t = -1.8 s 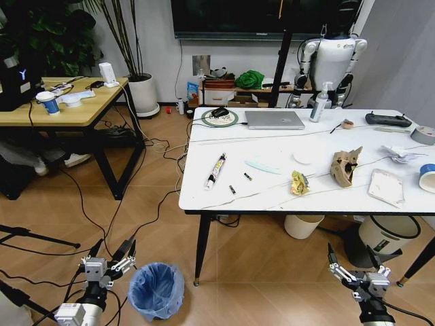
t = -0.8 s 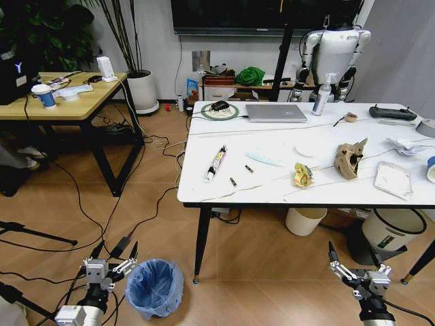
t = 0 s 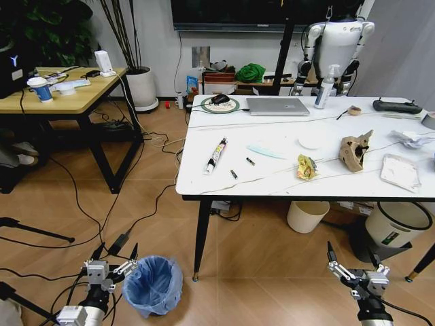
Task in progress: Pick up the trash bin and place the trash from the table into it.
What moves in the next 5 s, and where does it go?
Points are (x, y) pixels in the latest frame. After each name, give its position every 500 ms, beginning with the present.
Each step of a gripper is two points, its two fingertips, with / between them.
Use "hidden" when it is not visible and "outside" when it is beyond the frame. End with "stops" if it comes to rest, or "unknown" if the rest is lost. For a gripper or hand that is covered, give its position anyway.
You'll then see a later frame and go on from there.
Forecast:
trash bin with blue liner: (152, 286) (152, 285) (150, 283) (150, 281) (149, 279) (149, 277) (148, 276) stops
small black battery: (234, 174) (235, 169) (235, 164) (236, 159) (236, 154) (237, 148) (237, 142) stops
small black battery: (251, 161) (251, 157) (252, 152) (253, 146) (254, 142) (255, 136) (256, 130) stops
robot's left gripper: (105, 245)/(135, 245) (106, 245)/(136, 245) (107, 246)/(137, 246) (107, 250)/(137, 250) (107, 251)/(136, 250) (107, 252)/(137, 252) (106, 253)/(135, 253) (94, 260)/(122, 258) (103, 272)/(128, 269) (100, 281)/(125, 276) (106, 279)/(125, 275)
robot's right gripper: (365, 246)/(332, 245) (364, 246)/(331, 244) (360, 246)/(327, 245) (357, 247)/(324, 246) (356, 247)/(324, 247) (356, 248)/(323, 248) (354, 248)/(322, 248) (348, 250)/(316, 249) (332, 259)/(301, 260) (328, 259)/(298, 260) (326, 257)/(296, 258)

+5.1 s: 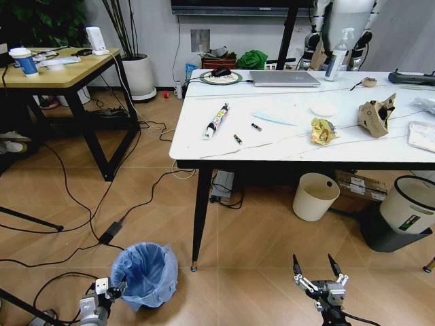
trash bin with blue liner: (145, 276) (145, 279) (150, 285) (159, 273) (170, 278) (179, 282) (185, 279) (187, 279) (189, 280) (193, 282) (195, 286)
small black battery: (238, 139) (238, 139) (238, 139) (238, 139) (238, 139) (238, 139) (238, 140) (237, 144) (237, 148) (236, 153) (235, 159)
small black battery: (256, 127) (256, 127) (256, 127) (256, 127) (256, 127) (256, 127) (256, 129) (255, 132) (255, 136) (254, 141) (253, 146)
robot's left gripper: (108, 280)/(125, 276) (117, 279)/(121, 278) (123, 278)/(123, 278) (130, 260)/(130, 260) (137, 268)/(138, 268) (146, 263)/(146, 263) (152, 262)/(152, 262) (157, 262)/(157, 262) (159, 262)/(159, 262) (156, 263)/(156, 263) (161, 271)/(161, 271)
robot's right gripper: (326, 256)/(297, 258) (327, 255)/(297, 256) (328, 254)/(298, 256) (331, 256)/(301, 257) (335, 256)/(305, 256) (337, 256)/(306, 256) (338, 257)/(307, 257) (340, 258)/(309, 258) (342, 257)/(311, 257) (343, 256)/(311, 256) (345, 255)/(313, 255)

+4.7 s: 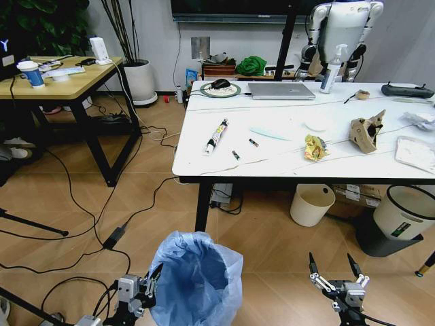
small black battery: (236, 156) (235, 161) (235, 166) (235, 171) (234, 176) (234, 180) (233, 184) (233, 189) (232, 192) stops
small black battery: (254, 143) (253, 148) (252, 153) (251, 158) (250, 163) (249, 167) (249, 171) (248, 175) (248, 179) stops
robot's right gripper: (345, 256)/(313, 256) (345, 255)/(313, 255) (344, 257)/(312, 256) (343, 256)/(311, 256) (345, 253)/(313, 253) (346, 251)/(314, 251) (346, 252)/(314, 251) (346, 252)/(314, 252) (347, 252)/(314, 251) (346, 252)/(313, 252) (346, 246)/(313, 247)

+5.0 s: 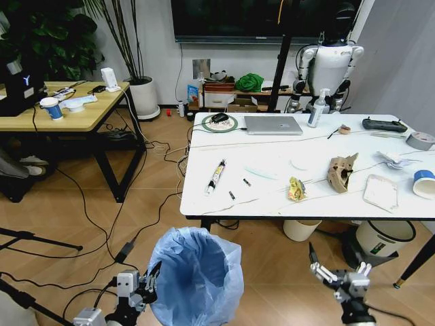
trash bin with blue liner: (196, 279) (195, 284) (184, 286) (173, 288) (162, 289) (161, 287) (162, 285) (163, 285) (164, 282) (171, 281) (183, 280)
small black battery: (232, 196) (232, 196) (232, 196) (232, 196) (232, 196) (232, 196) (232, 196) (232, 196) (232, 196) (227, 193) (215, 197)
robot's left gripper: (159, 264)/(159, 264) (160, 268)/(160, 268) (151, 277)/(151, 277) (141, 282)/(141, 282) (123, 275)/(123, 275) (126, 268)/(126, 268) (127, 268)/(127, 268) (128, 267)/(128, 267) (128, 265)/(128, 265) (132, 265)/(132, 265) (147, 264)/(147, 264)
robot's right gripper: (346, 246)/(313, 247) (355, 207)/(320, 210) (333, 182)/(304, 190) (274, 179)/(252, 186) (253, 182)/(233, 189) (248, 194)/(228, 202) (250, 191)/(229, 199) (241, 194)/(225, 200) (238, 198)/(233, 200) (232, 201)/(232, 201) (216, 201)/(216, 201)

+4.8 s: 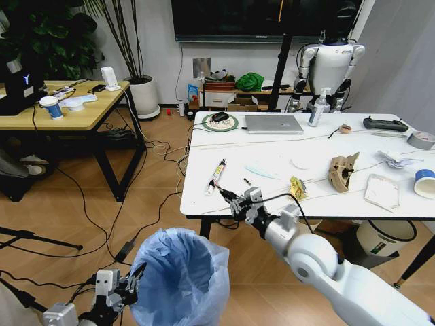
trash bin with blue liner: (179, 280) (188, 279) (191, 278) (192, 276) (194, 274) (195, 273) (195, 270) (196, 268) (196, 267) stops
small black battery: (220, 188) (207, 211) (199, 240) (197, 259) (196, 279) (195, 298) hidden hidden hidden hidden hidden
robot's left gripper: (143, 265)/(143, 265) (151, 264)/(152, 264) (153, 263)/(153, 263) (158, 260)/(158, 260) (159, 256)/(159, 256) (159, 256)/(159, 256) (164, 247)/(164, 247) (166, 240)/(166, 240) stops
robot's right gripper: (223, 193)/(223, 193) (215, 215)/(215, 215) (208, 243)/(208, 243) (215, 242)/(215, 242) (211, 249)/(211, 250) (229, 199)/(220, 216) (283, 163)/(262, 174) (269, 172)/(248, 178) (259, 177)/(239, 183) (256, 181)/(240, 186) (250, 183)/(244, 185)

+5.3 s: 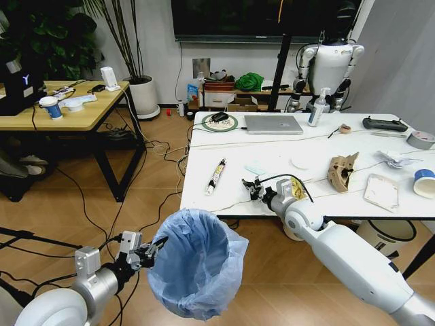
small black battery: (245, 182) (225, 164) (209, 192) (205, 235) (205, 256) (203, 270) (201, 281) stops
robot's right gripper: (247, 186)/(246, 186) (236, 159)/(236, 159) (212, 208)/(212, 208) (206, 232)/(206, 233) (211, 216)/(207, 229) (272, 150)/(251, 161) (294, 149)/(269, 156) (286, 164)/(264, 166) (277, 168)/(256, 171) (276, 169)/(257, 173) (272, 173)/(262, 174)

